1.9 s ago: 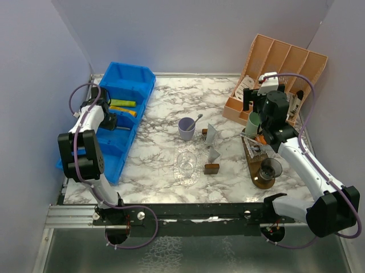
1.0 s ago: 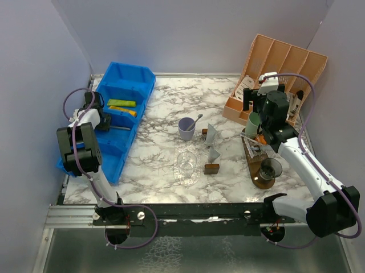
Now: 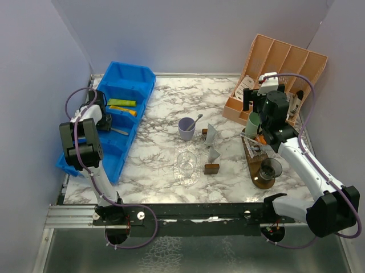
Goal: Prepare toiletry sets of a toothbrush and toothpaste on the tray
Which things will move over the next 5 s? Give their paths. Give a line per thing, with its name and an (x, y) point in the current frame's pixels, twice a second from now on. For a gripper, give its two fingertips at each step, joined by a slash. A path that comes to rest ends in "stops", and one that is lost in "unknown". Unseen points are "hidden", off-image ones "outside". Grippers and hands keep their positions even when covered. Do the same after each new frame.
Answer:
grey toothbrush: (112, 129) (113, 129) (113, 130) (113, 131) (113, 132) (113, 133) (112, 132) (111, 133) (112, 139) stops
robot's left gripper: (109, 131)/(110, 126) (110, 131)/(110, 130) (109, 133)/(109, 132) (108, 130)/(108, 130) (117, 135)/(119, 129) (118, 134)/(119, 131) (116, 135)/(116, 134) (113, 132)/(113, 130) (110, 127)/(110, 127) (117, 134)/(118, 128) (121, 142)/(123, 135)

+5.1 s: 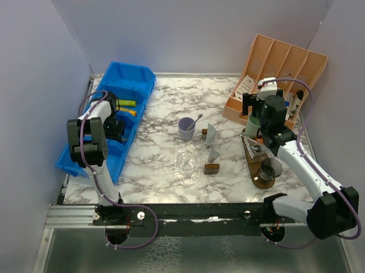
grey toothbrush: (111, 138) (112, 135) (111, 134) (109, 129) (105, 122) (102, 112) (119, 87) (161, 101) (184, 123) (189, 139) (189, 146)
robot's left gripper: (120, 142)/(122, 135) (119, 137)/(119, 135) (118, 135)/(118, 133) (114, 130)/(115, 128) (110, 123)/(111, 121) (105, 115)/(106, 113) (128, 92)/(130, 91) (171, 109)/(173, 110) (187, 131)/(188, 133) (189, 146)/(190, 148) (189, 152)/(190, 153)
robot's right gripper: (247, 100)/(269, 98) (247, 100)/(269, 98) (247, 100)/(269, 98) (247, 100)/(269, 98) (246, 100)/(267, 98) (243, 101)/(265, 97) (246, 100)/(269, 94) (259, 128)/(285, 115) (271, 138)/(298, 126) (270, 142)/(296, 132) (270, 144)/(296, 134)

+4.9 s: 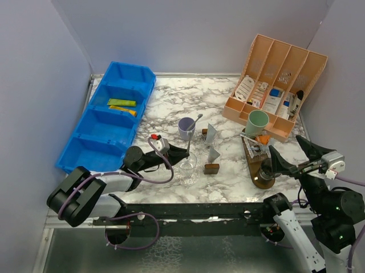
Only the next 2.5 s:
grey toothbrush: (189, 146) (188, 149) (187, 155) stops
robot's left gripper: (189, 151)/(190, 152) (188, 155)/(189, 156) (187, 152)/(189, 157) (173, 133)/(182, 142) (153, 101)/(170, 106) (126, 91)/(150, 95)
robot's right gripper: (271, 144)/(296, 134) (265, 144)/(290, 134) (265, 143)/(290, 134) (265, 144)/(290, 134) (274, 136)/(301, 128) (283, 106)/(312, 108)

